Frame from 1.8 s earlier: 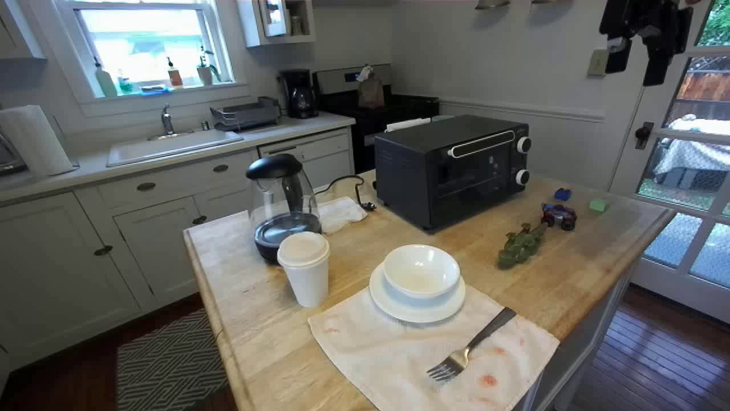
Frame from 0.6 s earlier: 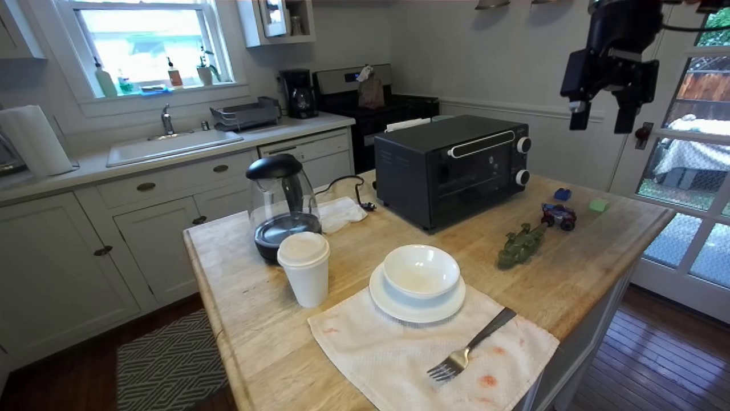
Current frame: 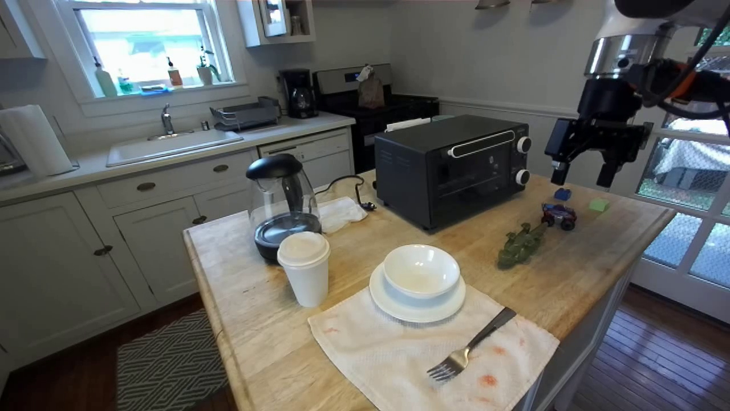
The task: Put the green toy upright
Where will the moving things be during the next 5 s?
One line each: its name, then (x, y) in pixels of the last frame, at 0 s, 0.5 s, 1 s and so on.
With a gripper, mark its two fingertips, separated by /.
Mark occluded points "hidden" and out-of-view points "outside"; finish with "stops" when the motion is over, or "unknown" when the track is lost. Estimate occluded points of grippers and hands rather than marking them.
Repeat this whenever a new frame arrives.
gripper: (602, 186)/(560, 185) (579, 201)/(537, 195) (559, 218)/(519, 206) (546, 226)/(508, 214) (536, 231)/(502, 219) (532, 236)/(498, 224) (534, 238)/(500, 227) (542, 242)/(505, 233) (546, 239)/(508, 232) (556, 230)/(516, 229) (560, 230)/(521, 238)

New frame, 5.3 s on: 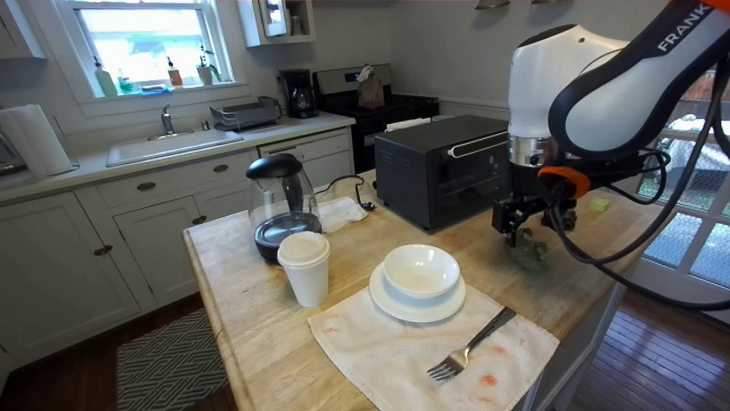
green toy dinosaur: (526, 251) (526, 251) (526, 251) (526, 251) (526, 251) (528, 251) (535, 253) (543, 255) (542, 254) (537, 253) (531, 252)
gripper: (552, 229)/(512, 244) (550, 232)/(511, 249) (551, 239)/(512, 257) (542, 238)/(504, 255) (538, 242)/(500, 260) (540, 243)/(502, 261) (552, 240)/(513, 260) (556, 238)/(517, 259) (560, 246)/(522, 268) (554, 252)/(527, 267) (554, 252)/(526, 266)

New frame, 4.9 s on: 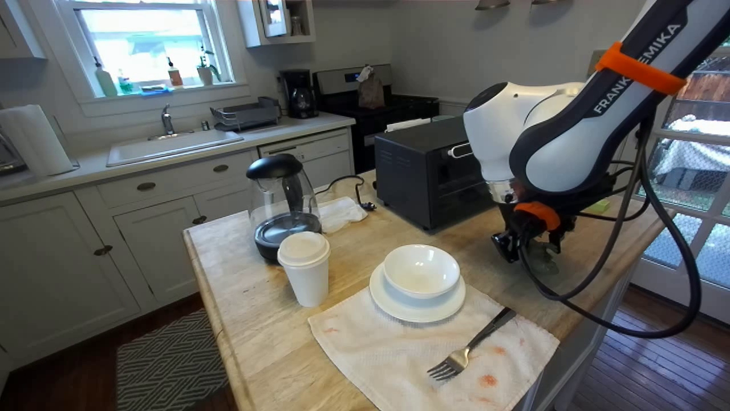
green toy dinosaur: (536, 253) (518, 247) (496, 240) (483, 237) (469, 236) (462, 236) (458, 235) (457, 232) (457, 233) stops
gripper: (554, 252)/(527, 267) (535, 250)/(506, 259) (511, 246)/(481, 247) (497, 244)/(468, 241) (478, 249)/(450, 240) (469, 249)/(443, 238) (467, 246)/(442, 233) (459, 245)/(437, 229) (458, 245)/(438, 227) (460, 250)/(440, 231) (461, 253)/(442, 234)

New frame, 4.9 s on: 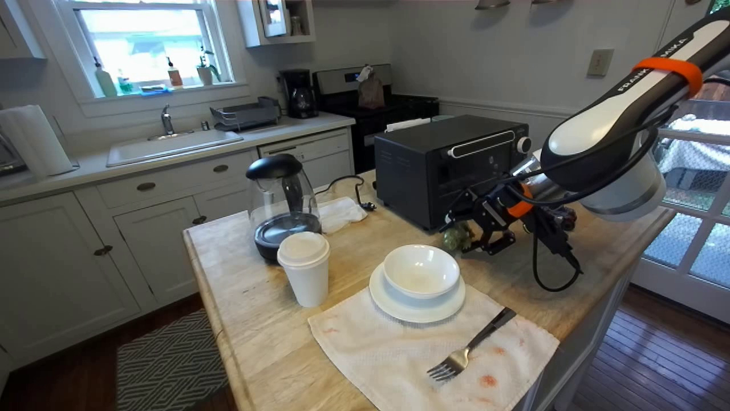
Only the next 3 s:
gripper: (461, 253)/(442, 233) (460, 258)/(441, 237) (466, 259)/(439, 229) (475, 256)/(447, 227) (496, 244)/(460, 220) (537, 233)/(491, 219) (564, 203)/(513, 205)

